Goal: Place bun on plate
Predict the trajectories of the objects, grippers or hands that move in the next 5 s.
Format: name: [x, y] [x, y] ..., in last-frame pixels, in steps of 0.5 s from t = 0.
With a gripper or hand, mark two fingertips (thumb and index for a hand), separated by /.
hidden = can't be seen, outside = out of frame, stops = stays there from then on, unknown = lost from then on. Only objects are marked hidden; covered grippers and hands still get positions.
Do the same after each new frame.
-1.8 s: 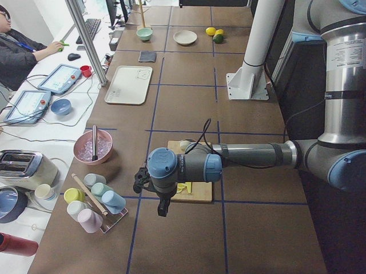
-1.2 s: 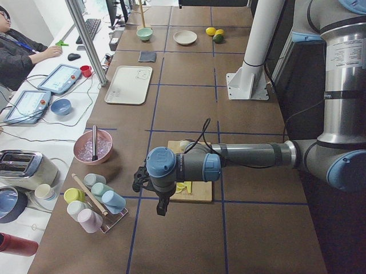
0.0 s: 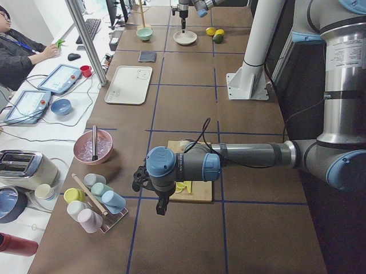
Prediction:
cream round plate: [185, 37] [184, 38] [183, 40] [177, 50] [171, 60] [174, 74] [177, 82] stops
person's hand: [56, 45]/[58, 49] [52, 43]/[55, 46] [49, 42]/[52, 44] [49, 42]/[52, 44] [49, 42]/[53, 44] [50, 42]/[53, 44] [50, 42]/[54, 45] [51, 42]/[55, 45] stops
robot's right gripper: [185, 34]/[184, 30] [186, 35]/[185, 33] [183, 35]/[183, 35] [173, 40]/[173, 39] [171, 55]/[171, 55] [178, 72]/[178, 72] [181, 77]/[181, 77] [180, 76]/[181, 74] [170, 60]/[172, 55] [162, 38]/[162, 32] [166, 15]/[164, 9]

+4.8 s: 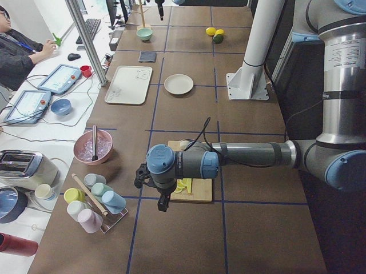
small white bun: [185, 145] hidden hidden hidden hidden hidden [185, 145] [185, 144] [184, 136] [180, 113] [177, 91]
reacher stick with green handle: [63, 34] [60, 36] [58, 37] [57, 30] [57, 25] [58, 28] [58, 31] [54, 30] [52, 30] [54, 32] [55, 34]
person's hand: [52, 41]/[57, 45] [54, 42]/[58, 45] [55, 43]/[59, 45] [54, 46]/[57, 49] [52, 48]/[55, 53] [50, 52]/[53, 57] [49, 54]/[51, 59] [49, 55]/[51, 60] [49, 56]/[52, 60] [50, 54]/[53, 59] [50, 53]/[54, 58]
robot's left gripper: [166, 207]/[172, 186] [165, 206]/[171, 185] [154, 198]/[162, 178] [146, 180]/[154, 162] [155, 164]/[161, 148] [177, 150]/[179, 137] [184, 150]/[186, 137] [186, 151]/[188, 142] [186, 144]/[186, 142] [178, 124]/[178, 123] [176, 93]/[176, 92]
robot's right gripper: [164, 22]/[162, 17] [172, 7]/[170, 2] [179, 6]/[177, 1] stops

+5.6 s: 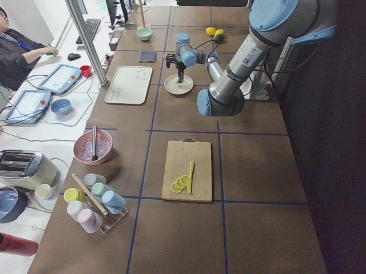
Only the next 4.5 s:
reacher stick with green handle: [59, 35] [60, 35] [61, 35] [62, 35] [62, 35] [62, 35] [60, 31] [57, 26] [54, 23] [52, 23]
person's hand: [53, 50]/[57, 55] [54, 47]/[58, 52] [55, 44]/[59, 49] [56, 42]/[59, 46] [56, 41]/[59, 45] [56, 40]/[59, 44] [57, 41]/[62, 45] [58, 42]/[66, 46] stops
robot's left gripper: [181, 84]/[180, 82] [182, 87]/[181, 81] [177, 88]/[178, 79] [165, 104]/[170, 94] [150, 148]/[158, 133] [158, 182]/[165, 163] [164, 193]/[170, 173] [166, 197]/[170, 177] [168, 198]/[172, 178] [169, 200]/[173, 179]

